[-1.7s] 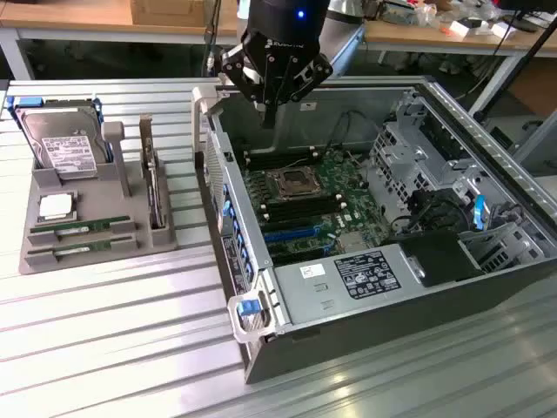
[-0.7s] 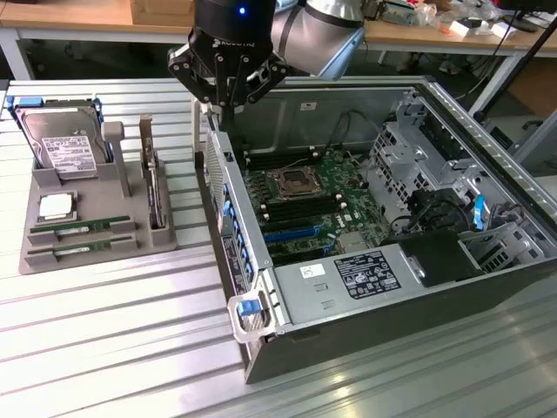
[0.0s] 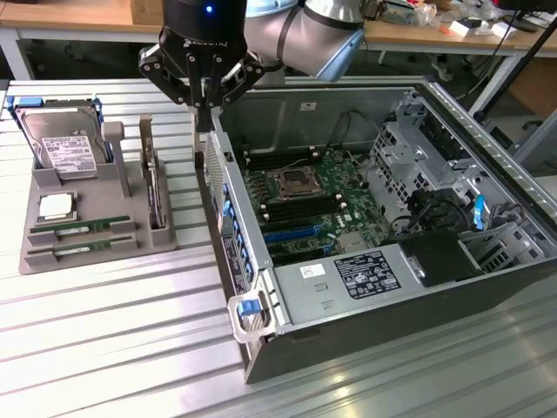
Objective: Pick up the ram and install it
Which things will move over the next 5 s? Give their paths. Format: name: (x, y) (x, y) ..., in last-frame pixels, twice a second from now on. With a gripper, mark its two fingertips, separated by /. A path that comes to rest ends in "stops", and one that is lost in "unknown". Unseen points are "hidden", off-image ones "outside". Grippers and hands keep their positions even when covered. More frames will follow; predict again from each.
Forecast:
gripper: (206, 128)/(206, 128) (196, 128)/(196, 128) (183, 129)/(183, 129) (170, 130)/(169, 130) (164, 130)/(163, 130) (152, 131)/(151, 131) (140, 132)/(140, 132) (130, 132)/(130, 132) (113, 134)/(112, 134) (98, 135)/(98, 135) (95, 135)/(94, 135)

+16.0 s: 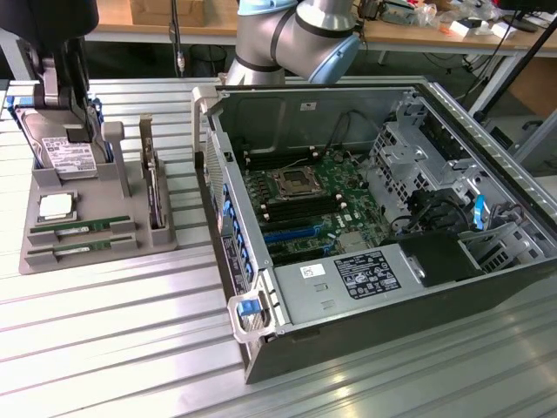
gripper: (81, 137)/(81, 137) (81, 137)/(81, 138) (81, 137)/(81, 138) (80, 131)/(81, 144) (80, 132)/(81, 144) (81, 134)/(82, 146) (82, 138)/(83, 150) (83, 140)/(84, 153) (84, 143)/(85, 156) (85, 146)/(86, 159) (86, 150)/(87, 162)

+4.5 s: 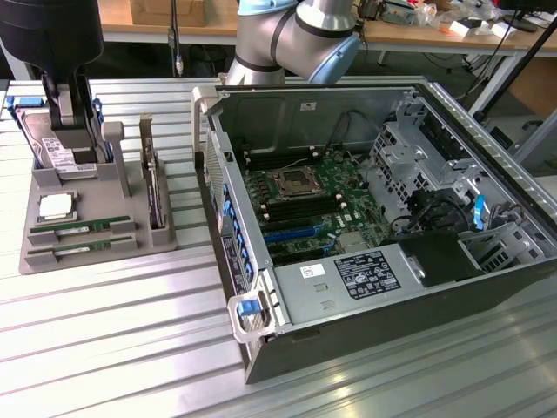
gripper: (85, 146)/(86, 159) (86, 150)/(87, 162) (87, 152)/(88, 164) (88, 154)/(89, 167) (88, 156)/(90, 169) (89, 159)/(91, 171) (90, 161)/(91, 173) (90, 162)/(92, 174) (91, 164)/(92, 177) stops

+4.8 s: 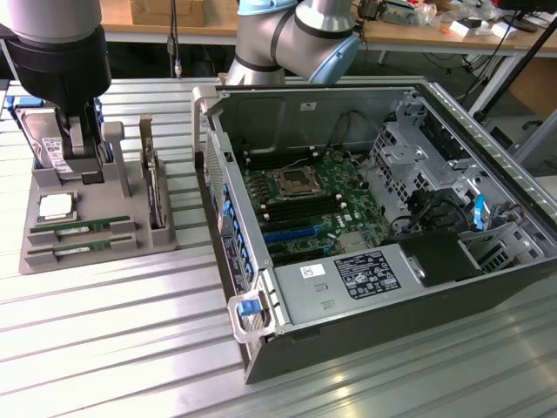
gripper: (92, 167)/(93, 179) (92, 168)/(94, 181) (93, 170)/(94, 182) (93, 171)/(95, 183) (94, 172)/(95, 184) (94, 173)/(95, 186) (94, 174)/(96, 186) (95, 175)/(96, 187) (95, 177)/(96, 189) stops

